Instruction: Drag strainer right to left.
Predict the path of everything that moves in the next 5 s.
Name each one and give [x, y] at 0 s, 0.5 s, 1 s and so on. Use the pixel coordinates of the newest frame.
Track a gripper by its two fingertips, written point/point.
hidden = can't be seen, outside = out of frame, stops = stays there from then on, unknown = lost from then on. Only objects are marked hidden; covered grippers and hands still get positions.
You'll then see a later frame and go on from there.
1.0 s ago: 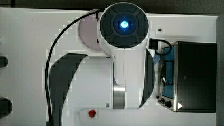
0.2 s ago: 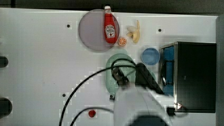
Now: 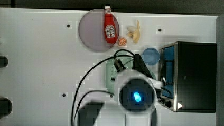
green oval strainer: [120, 74] [120, 74] [120, 74] [119, 74] [113, 74] [99, 75] [87, 74] [66, 76] [65, 72] [54, 73] [45, 74]
gripper: [130, 87]/[120, 68] [120, 93]/[116, 78] [115, 80]/[113, 66] [110, 82]/[108, 69] [103, 83]/[101, 70] [94, 84]/[93, 70] [76, 81]/[76, 67] [64, 82]/[65, 69] [56, 79]/[57, 65] [46, 80]/[48, 66] [34, 82]/[35, 68]

